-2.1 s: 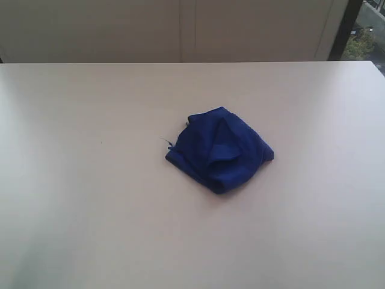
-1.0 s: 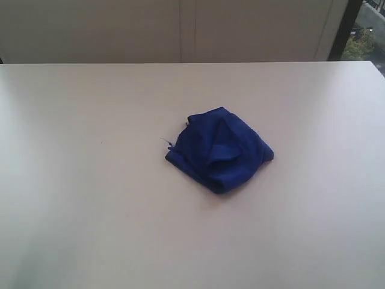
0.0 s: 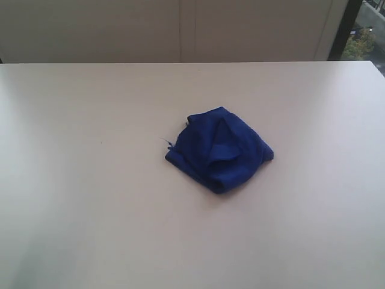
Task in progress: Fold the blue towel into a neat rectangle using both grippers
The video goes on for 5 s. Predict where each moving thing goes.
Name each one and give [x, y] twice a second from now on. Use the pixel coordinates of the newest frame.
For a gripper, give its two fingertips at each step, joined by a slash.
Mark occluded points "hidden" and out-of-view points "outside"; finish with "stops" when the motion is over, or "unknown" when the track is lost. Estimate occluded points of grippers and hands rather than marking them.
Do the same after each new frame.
robot's right gripper: outside outside outside outside outside outside [370, 122]/[370, 122] [295, 149]/[295, 149] [241, 147]/[244, 147] [231, 149]/[247, 154] [236, 148]/[238, 149]

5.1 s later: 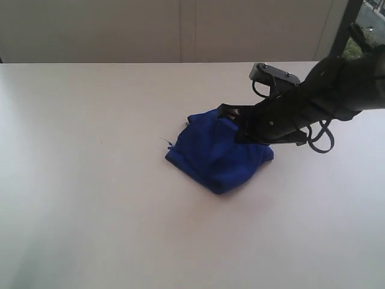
robot's left gripper: outside outside outside outside [19, 135]/[21, 135] [151, 125]/[153, 124] [172, 139]/[183, 136] [173, 137]/[186, 134] [176, 140]/[188, 138] [176, 144]/[188, 142] [183, 147]/[188, 146]

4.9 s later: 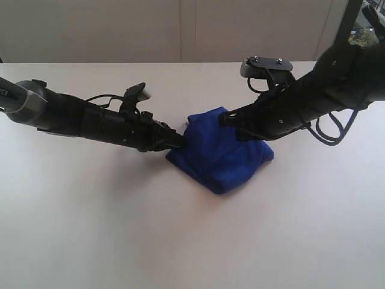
blue towel: [219, 151] [219, 151] [219, 151] [219, 151] [219, 150] [217, 148] [206, 149] [201, 185] [199, 206] [196, 226] [195, 189]
robot's left gripper: [182, 146]/[188, 144] [185, 144]/[187, 143] [183, 127]/[185, 127] [181, 141]/[195, 142] [182, 141]/[187, 142] [185, 120]/[187, 120] [95, 92]/[97, 93] outside outside outside outside
robot's right gripper: [238, 137]/[239, 137] [238, 137]/[239, 137] [238, 137]/[239, 137] [238, 137]/[239, 137] [238, 137]/[239, 137] [239, 132]/[240, 132] [328, 99]/[328, 99] outside outside outside outside

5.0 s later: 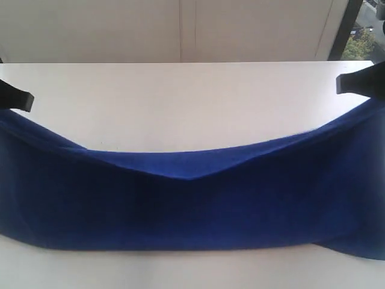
blue towel: [196, 190] [192, 168] [192, 244] [190, 214] [189, 193] [187, 178] [185, 170] stops
robot's left gripper: outside outside outside [40, 119]/[43, 118] [49, 109]/[52, 108] [56, 106]/[58, 105] [52, 110]/[59, 106] [24, 93]/[57, 80] [2, 85]/[4, 84] [19, 136]/[21, 136] [37, 160]/[39, 160]
robot's right gripper: outside outside outside [343, 120]/[344, 120] [335, 113]/[335, 114] [325, 107]/[325, 107] [320, 99]/[325, 100] [330, 88]/[355, 91] [337, 105]/[337, 105] [329, 114]/[329, 114] [324, 154]/[324, 154]

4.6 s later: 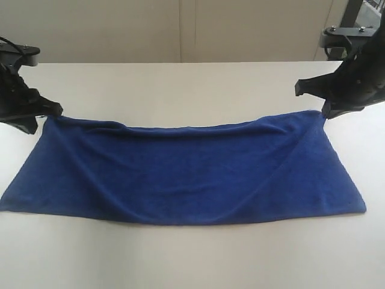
blue towel: [185, 170] [185, 170] [185, 170] [185, 170] [183, 174] [183, 176] stops
robot's left gripper: [31, 130]/[33, 130] [31, 161]/[33, 161] [16, 189]/[19, 189] [16, 203]/[18, 203] outside outside outside outside outside outside outside
robot's right gripper: [326, 115]/[327, 115] [328, 161]/[329, 161] [340, 191]/[340, 191] [352, 205]/[352, 205] [369, 218]/[369, 218] [377, 227]/[377, 227] [380, 187]/[380, 187] [372, 184]/[372, 184] outside outside [382, 158]/[382, 158]

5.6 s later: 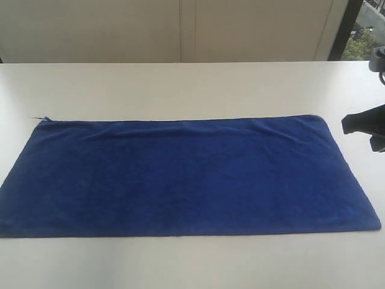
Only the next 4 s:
blue towel: [183, 178] [183, 178] [183, 178] [183, 178] [183, 178] [204, 177] [238, 176] [257, 173] [252, 168]
robot's right gripper: [377, 148]/[377, 148] [332, 154]/[346, 154] [326, 165]/[347, 164] [327, 163]/[346, 163] [327, 163]/[346, 162] [336, 165]/[337, 165] [371, 162]/[372, 162] outside outside

